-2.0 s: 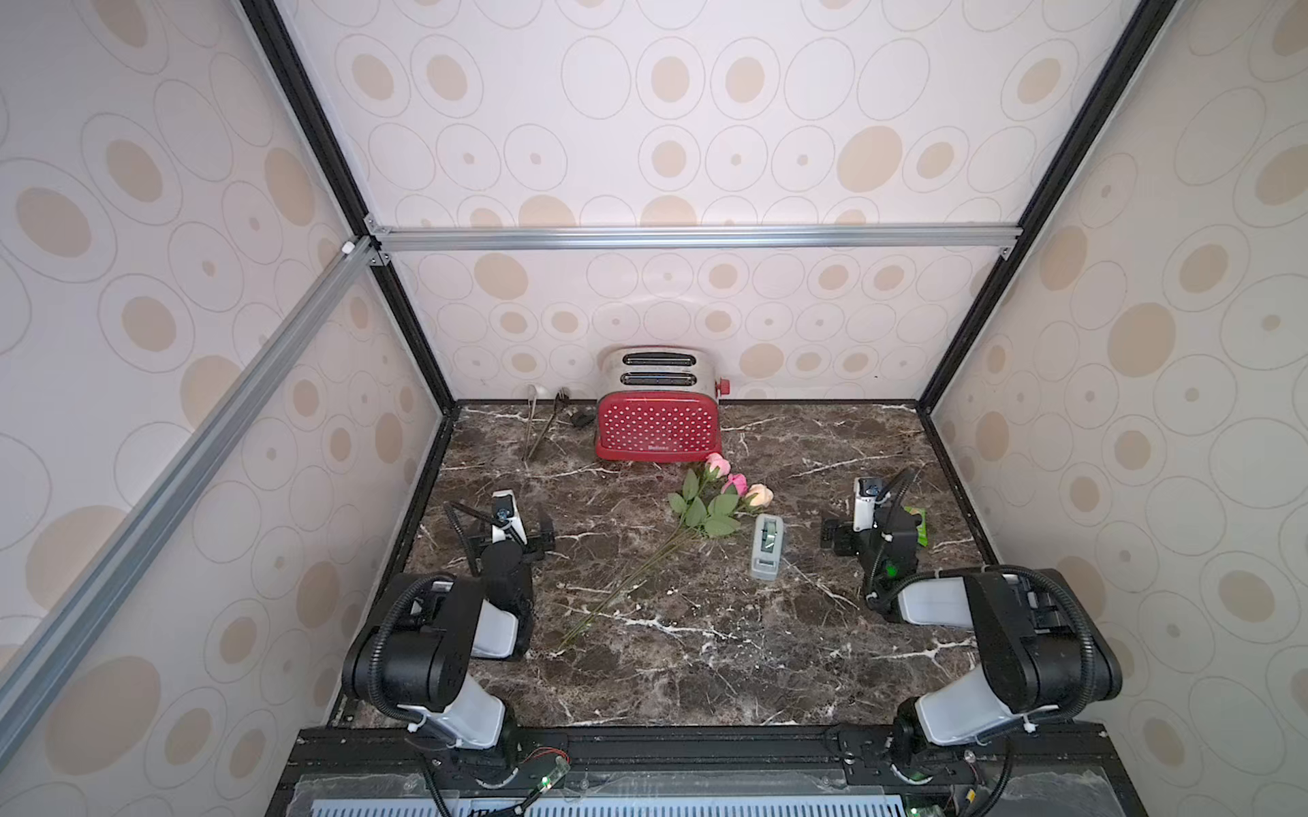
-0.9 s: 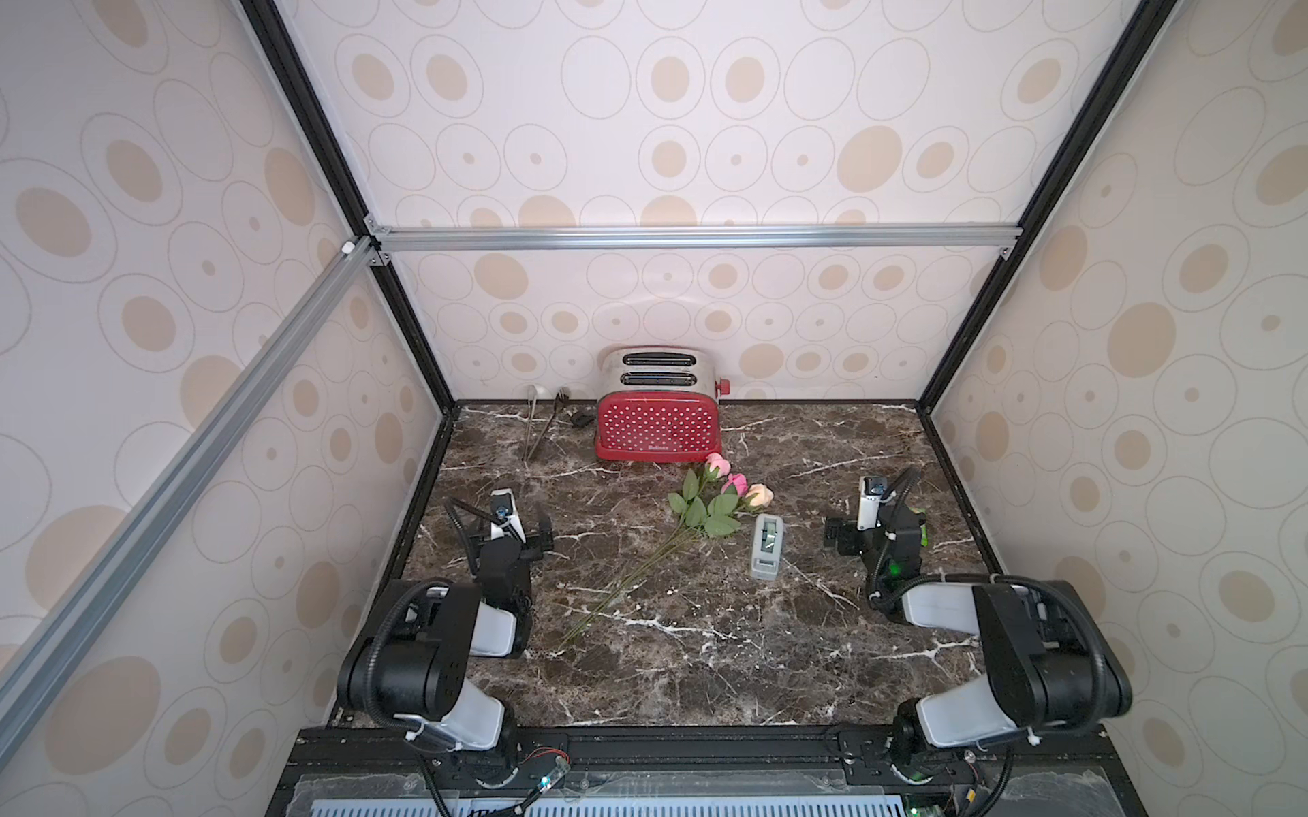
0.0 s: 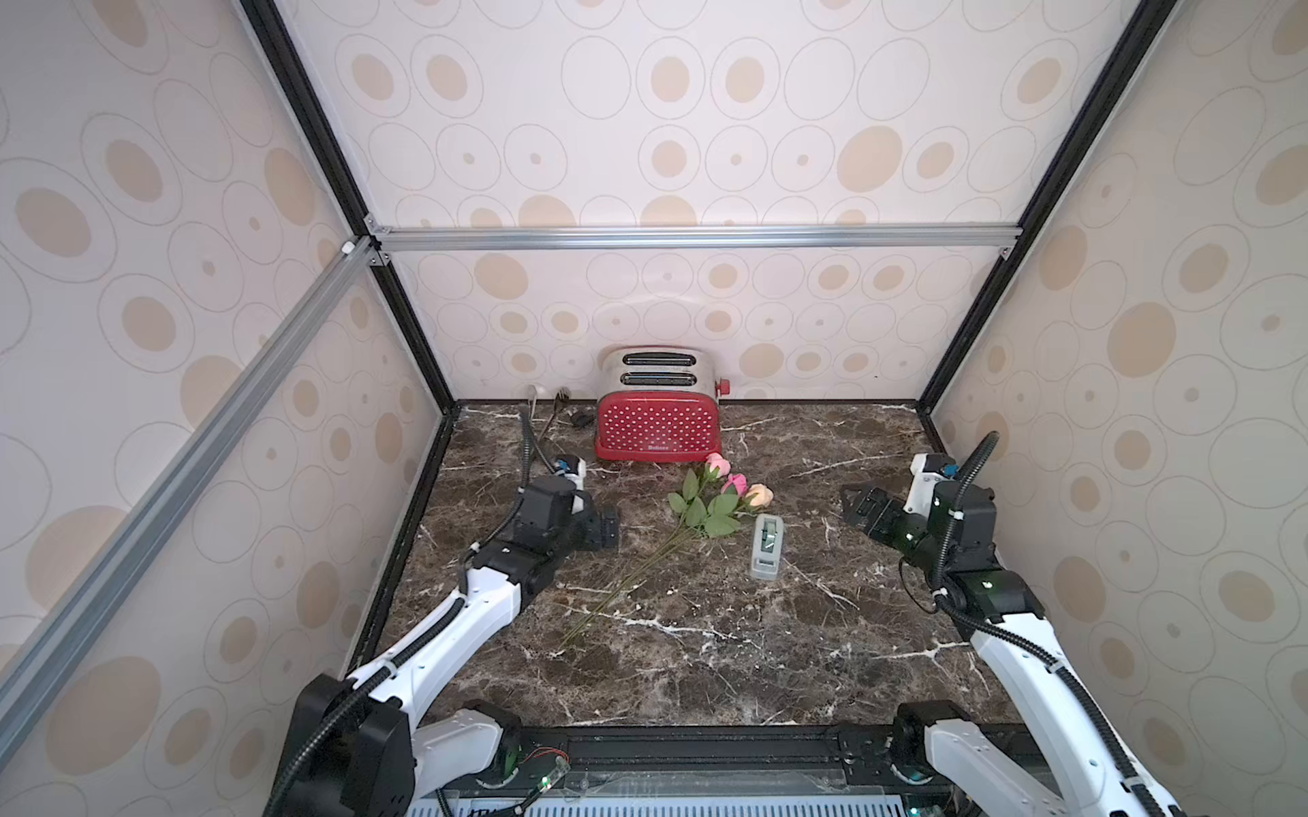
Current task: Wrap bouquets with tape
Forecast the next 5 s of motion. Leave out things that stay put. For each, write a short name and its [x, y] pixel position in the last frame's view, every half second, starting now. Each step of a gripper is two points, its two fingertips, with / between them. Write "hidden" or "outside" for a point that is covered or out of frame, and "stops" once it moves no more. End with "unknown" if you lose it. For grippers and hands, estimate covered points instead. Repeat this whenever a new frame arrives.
bouquet of roses: [691, 525] [691, 525] [691, 525] [666, 539] [642, 544] [652, 537] [653, 537] [653, 537] [650, 538] [642, 541] [630, 545]
robot's left gripper: [573, 511]/[619, 510] [640, 552]/[672, 567] [663, 544]/[679, 553] [651, 568]/[654, 569] [644, 578]/[646, 578] [665, 555]/[669, 553] [641, 566]/[663, 553] [585, 568]/[622, 541] [577, 575]/[614, 547] [596, 588]/[627, 559] [628, 588]/[647, 568]
robot's right gripper: [843, 487]/[884, 506] [813, 513]/[857, 524] [820, 517]/[865, 528] [805, 522]/[848, 532] [774, 530]/[817, 534] [737, 563]/[782, 559] [701, 617]/[736, 606] [680, 654]/[708, 642] [685, 657]/[696, 652] [686, 656]/[687, 656] [677, 657]/[677, 657]

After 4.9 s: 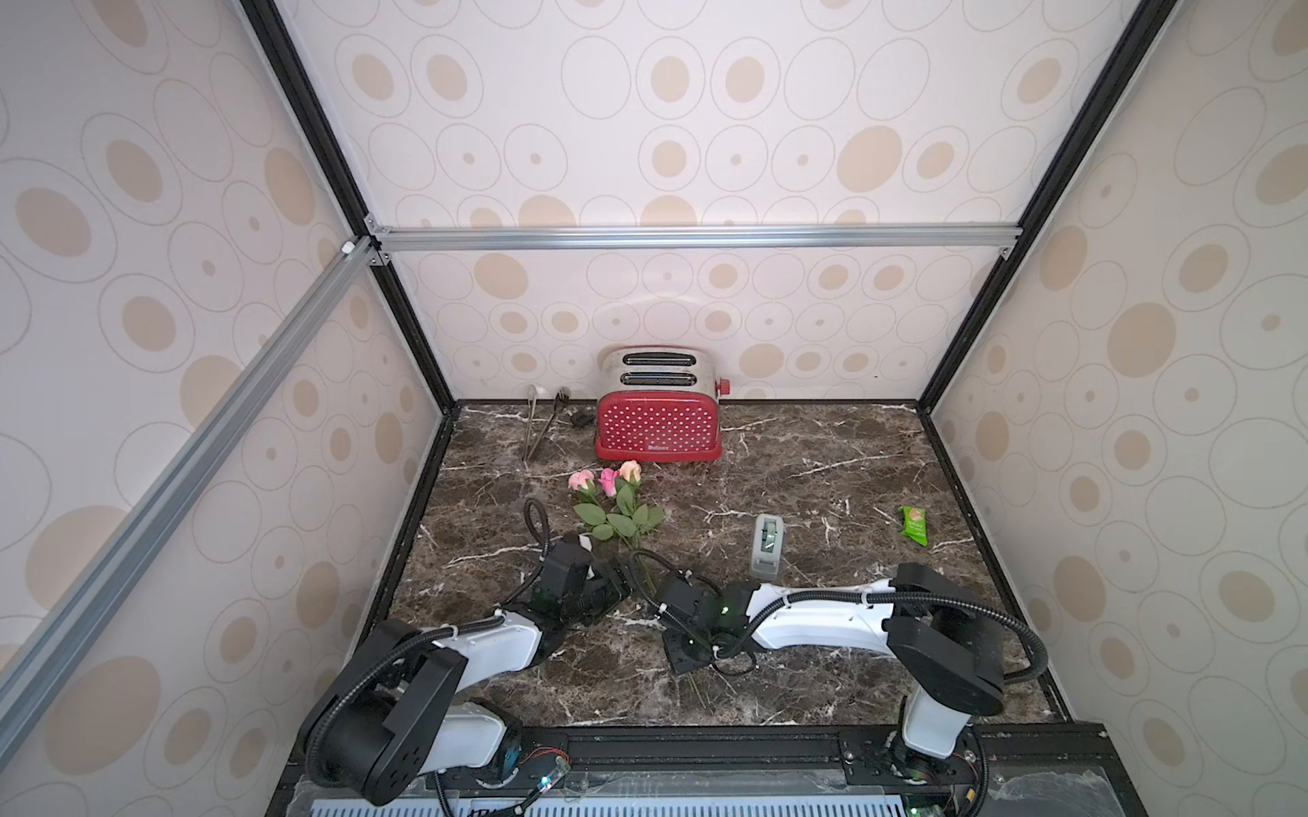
bouquet of roses: [630, 545] [630, 545] [640, 539] [641, 538] [646, 531] [642, 529] [625, 486] [621, 485] [613, 484] [603, 491] [604, 490]
robot's left gripper: [623, 594]/[644, 571] [645, 570]/[662, 551] [653, 559]/[671, 541] [657, 556]/[670, 542] [661, 553]/[664, 550] [656, 552]/[656, 552] [648, 514]/[648, 513] [644, 511]/[645, 511] stops
robot's right gripper: [679, 657]/[679, 656] [675, 657]/[676, 657] [669, 657]/[669, 657] [669, 657]/[669, 657] [669, 657]/[669, 656] [681, 635]/[705, 628] [642, 563]/[674, 554] [623, 568]/[648, 558] [634, 568]/[635, 567] stops

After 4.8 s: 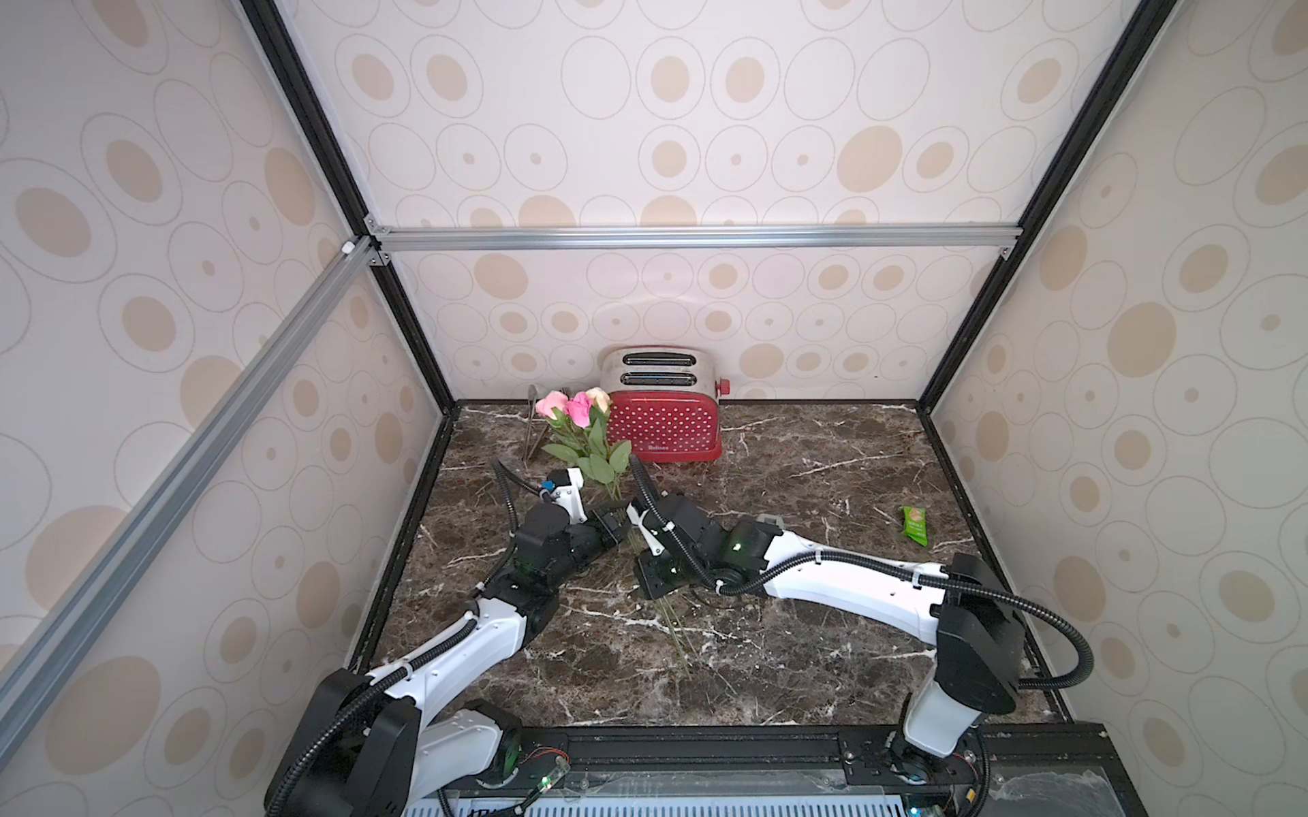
bouquet of roses: [605, 488] [602, 494] [605, 494] [608, 492] [608, 492] [614, 503] [622, 521] [627, 537] stops
robot's left gripper: [636, 506]/[637, 505] [637, 510]/[641, 507] [641, 517]/[643, 515] [645, 520]/[647, 519] [647, 517]/[647, 517] [643, 522]/[643, 522] [671, 543]/[671, 543] stops
robot's right gripper: [635, 571]/[636, 571] [637, 574]/[638, 574] [643, 577]/[644, 577] [650, 579]/[651, 579] [650, 580]/[666, 571] [734, 554]/[760, 550] [764, 568]/[788, 581] [764, 571]/[776, 584] [754, 564]/[761, 576] stops

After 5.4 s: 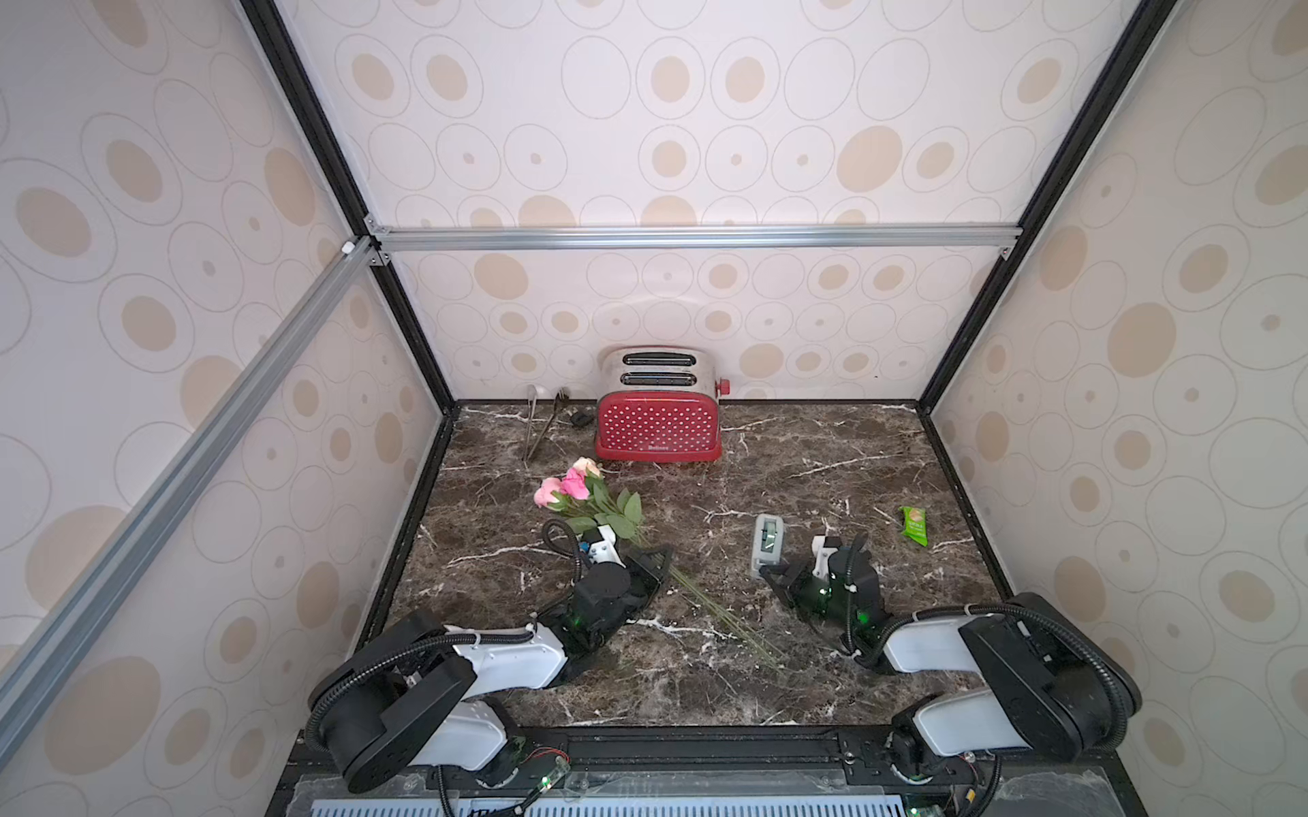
bouquet of roses: [627, 537] [644, 539] [648, 539] [650, 539] [668, 540] [687, 549] [694, 554] stops
robot's left gripper: [672, 550]/[672, 549] [686, 555]/[686, 555] [691, 555]/[691, 554] [691, 554]/[691, 553] [704, 550]/[705, 549] [731, 563]/[731, 562] [731, 560]/[731, 559] [736, 554]/[736, 553] stops
robot's right gripper: [762, 570]/[762, 570] [762, 561]/[762, 561] [756, 567]/[756, 567] [750, 540]/[750, 540] [755, 546]/[755, 546] [753, 556]/[753, 556] [751, 566]/[751, 566] [751, 570]/[751, 570] [752, 577]/[752, 577] [751, 579]/[753, 582] [749, 585]/[757, 597]

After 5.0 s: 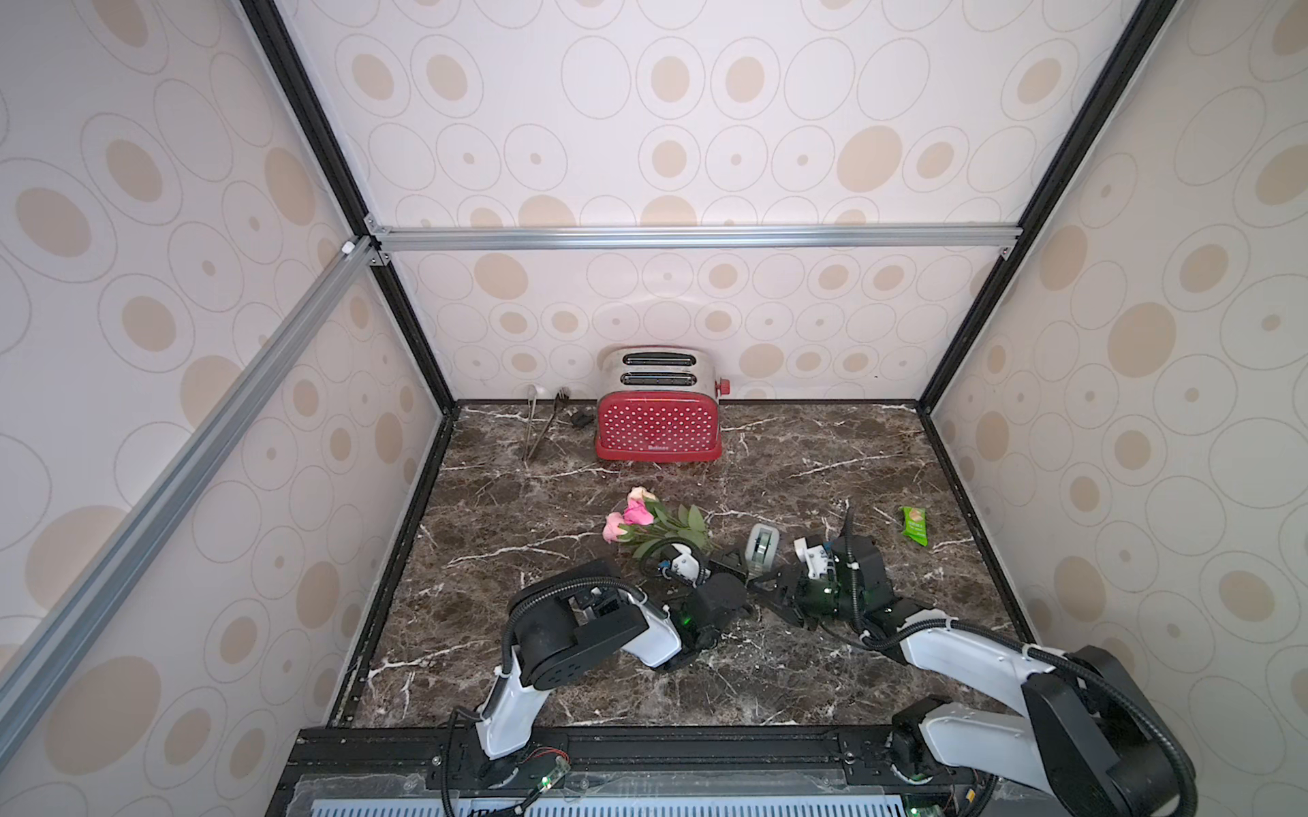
robot's right gripper: [749, 585]/[757, 597] [763, 572]/[777, 578] [769, 559]/[782, 558] [758, 561]/[772, 558] [752, 567]/[767, 562] [753, 571]/[766, 566] [756, 573]/[771, 566] [757, 574]/[770, 567] [769, 560]/[787, 553] [765, 563]/[777, 552] [760, 577]/[769, 562]

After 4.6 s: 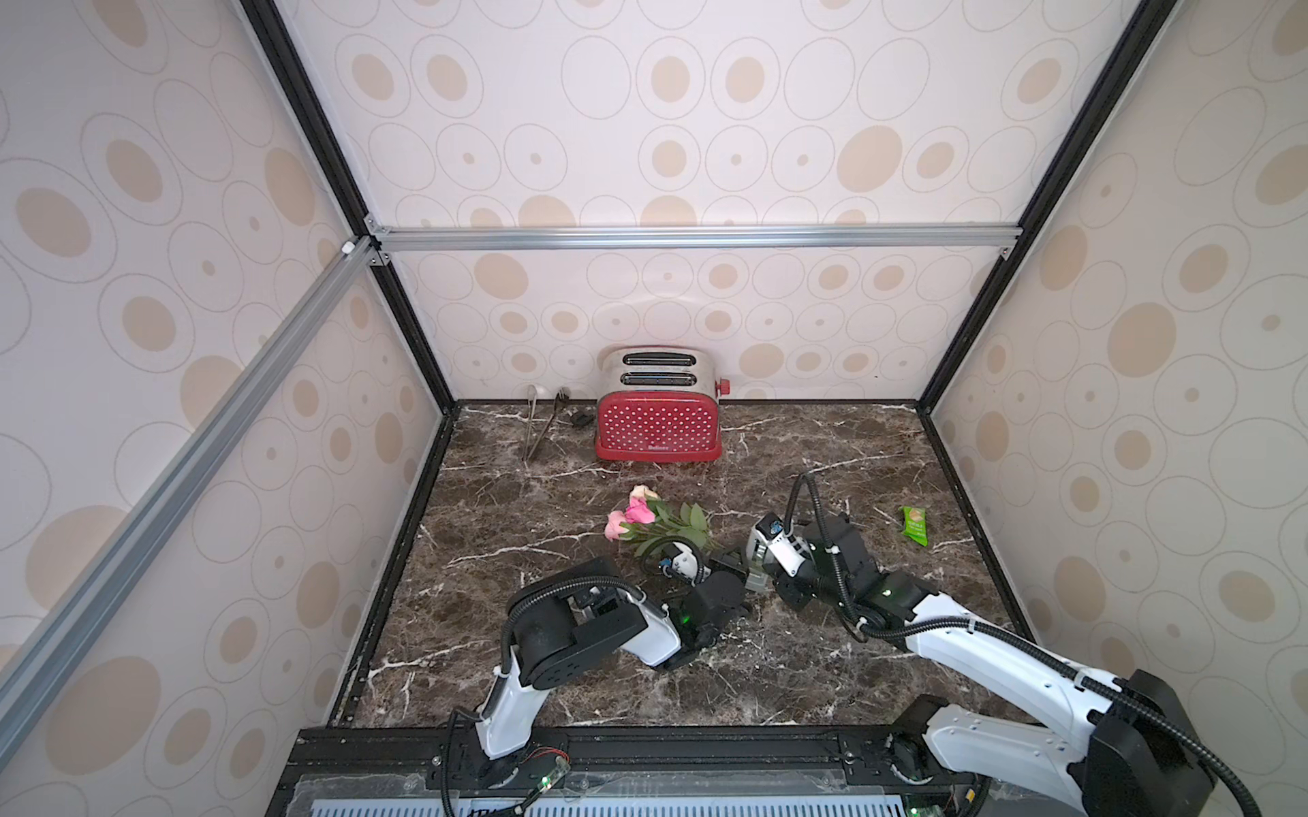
robot's right gripper: [764, 565]/[774, 554] [758, 578]/[767, 563] [757, 575]/[764, 561] [755, 576]/[760, 564] [754, 571]/[757, 564] [753, 569]/[754, 566] [751, 569]/[760, 551] [753, 570]/[765, 551] [772, 534]/[802, 521] [761, 551]/[792, 567] [740, 549]/[763, 576]

